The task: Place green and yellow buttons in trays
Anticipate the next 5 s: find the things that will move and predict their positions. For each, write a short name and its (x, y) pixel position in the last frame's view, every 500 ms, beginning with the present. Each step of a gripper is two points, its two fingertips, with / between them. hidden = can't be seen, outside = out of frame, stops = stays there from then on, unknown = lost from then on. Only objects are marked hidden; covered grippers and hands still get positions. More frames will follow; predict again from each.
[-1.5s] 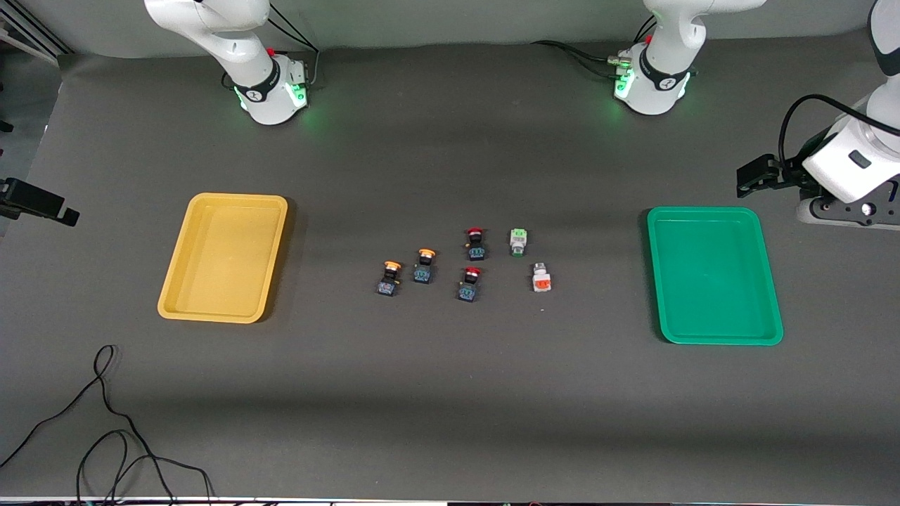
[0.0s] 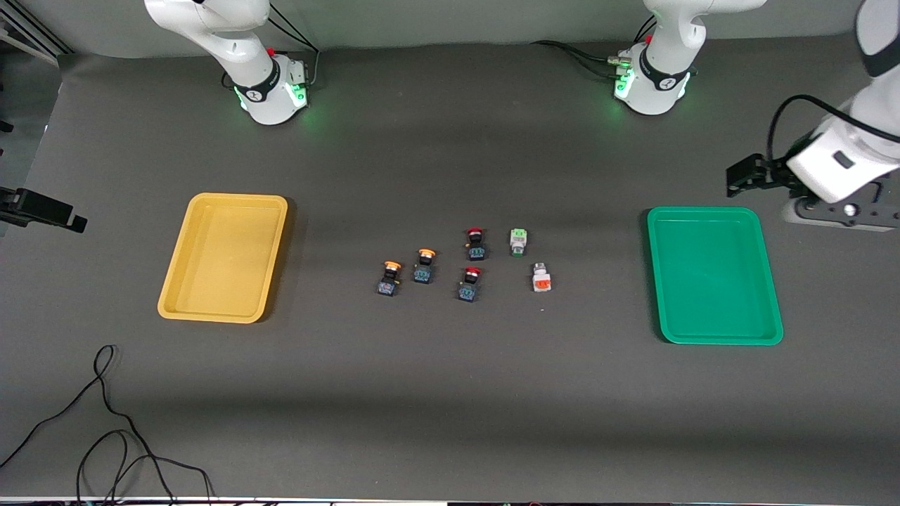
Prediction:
white button with green top: (517, 242) (517, 242) (517, 242) (517, 242) hidden hidden hidden hidden hidden hidden (685, 275)
robot's left gripper: (729, 192)/(787, 197) (644, 182)/(701, 183) (545, 171)/(597, 170) (521, 212)/(565, 210) (512, 239)/(550, 238) (499, 234)/(535, 234) (506, 237)/(527, 237) (526, 243)/(543, 241) (653, 241)/(672, 238) (689, 262)/(707, 261) (676, 272)/(693, 272)
robot's right gripper: (31, 221)/(83, 227) (44, 216)/(95, 221) (52, 212)/(103, 217) (53, 212)/(103, 216) (70, 214)/(121, 216) (201, 239)/(251, 235) (278, 264)/(322, 262) (333, 289)/(373, 290) (360, 296)/(397, 301) (369, 286)/(404, 292) (380, 286)/(396, 289)

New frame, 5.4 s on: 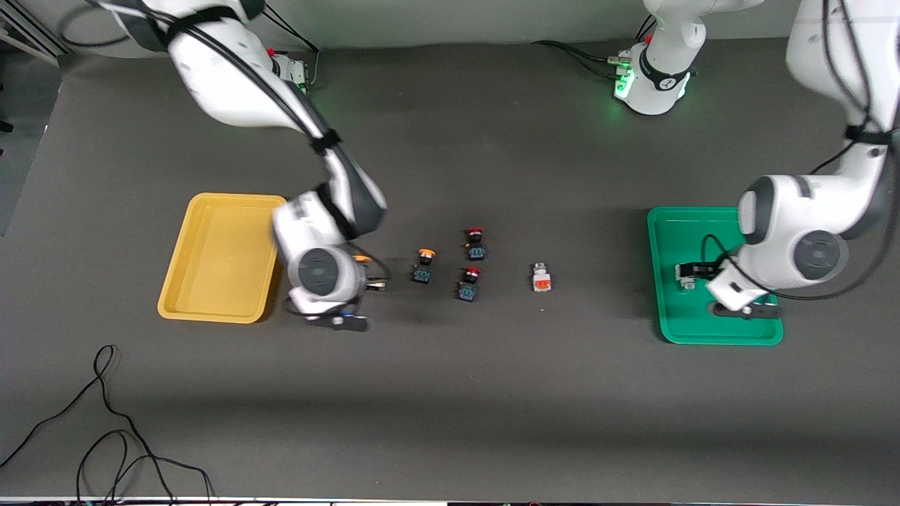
white button with orange block: (541, 277) (541, 277) (541, 277) hidden hidden hidden hidden (728, 250) (731, 255) (736, 262) (730, 268)
black button with yellow cap: (359, 273) (232, 260) (191, 264) (218, 267) (235, 268) (235, 268) hidden (235, 268) stops
robot's left gripper: (690, 273)/(730, 274) (719, 267)/(770, 270) (595, 266)/(642, 262) (530, 267)/(570, 266) (520, 270)/(556, 268) (533, 278)/(551, 277) (560, 283)/(577, 280) (667, 252)/(687, 251) (753, 254)/(773, 254) (728, 262)/(745, 262) (720, 269)/(740, 269)
robot's right gripper: (347, 281)/(364, 284) (221, 269)/(241, 269) (188, 273)/(206, 272) (220, 276)/(236, 275) (221, 276)/(245, 275) (173, 266)/(214, 265) (244, 266)/(286, 269) (347, 281)/(388, 290) (392, 279)/(429, 287) (404, 275)/(438, 284) (413, 274)/(435, 280)

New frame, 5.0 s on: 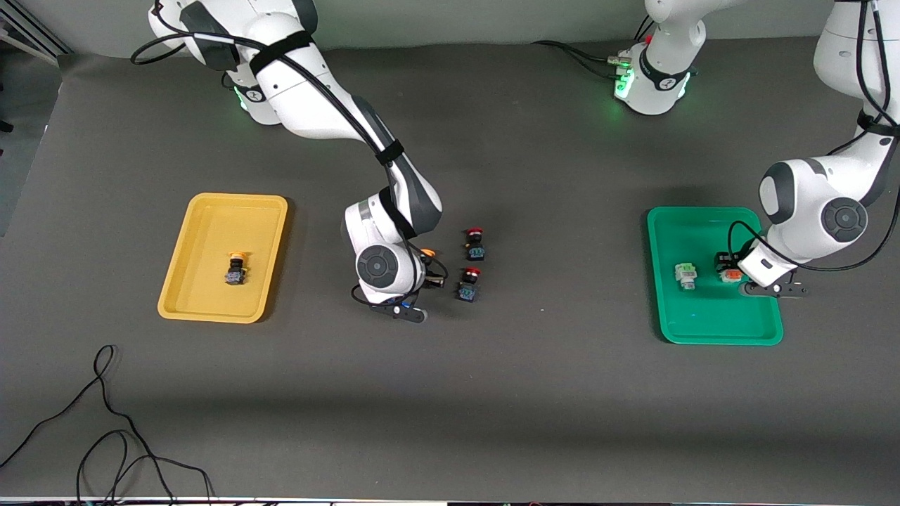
black button with yellow cap: (425, 266) (415, 263) (327, 263) (225, 270) (199, 283) (202, 286) stops
robot's left gripper: (720, 268)/(740, 269) (753, 262)/(797, 265) (783, 231)/(835, 234) (778, 203)/(835, 208) (761, 201)/(818, 207) (759, 198)/(818, 205) (742, 197)/(801, 204) (746, 198)/(805, 203) stops
robot's right gripper: (413, 274)/(435, 280) (410, 274)/(425, 278) (322, 272)/(339, 278) (216, 280)/(234, 283) (191, 295)/(208, 296) (185, 295)/(201, 295) (185, 296)/(212, 296) (172, 300)/(210, 298) (128, 280)/(166, 278) (38, 237)/(88, 236) (4, 224)/(60, 224)

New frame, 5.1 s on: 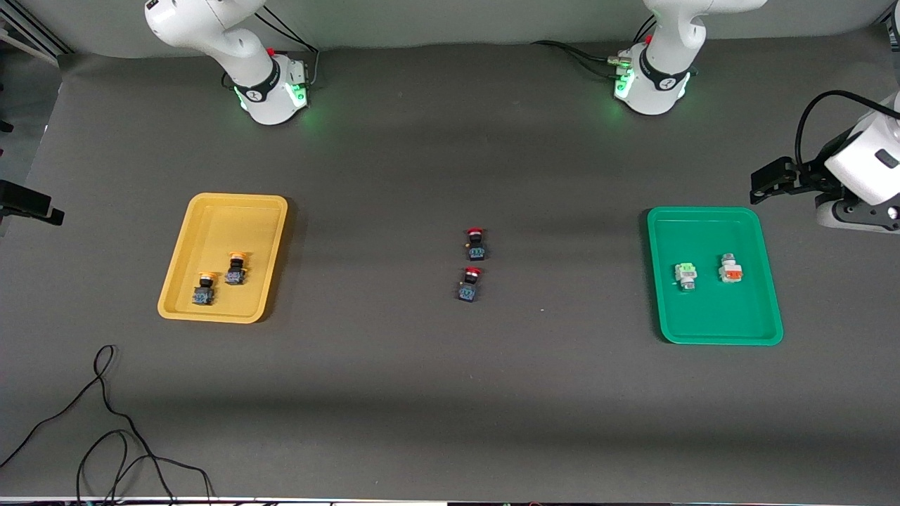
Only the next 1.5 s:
robot's right gripper: (3, 220)/(60, 219) (3, 219)/(61, 218) (11, 221)/(66, 218) (17, 202)/(73, 195)

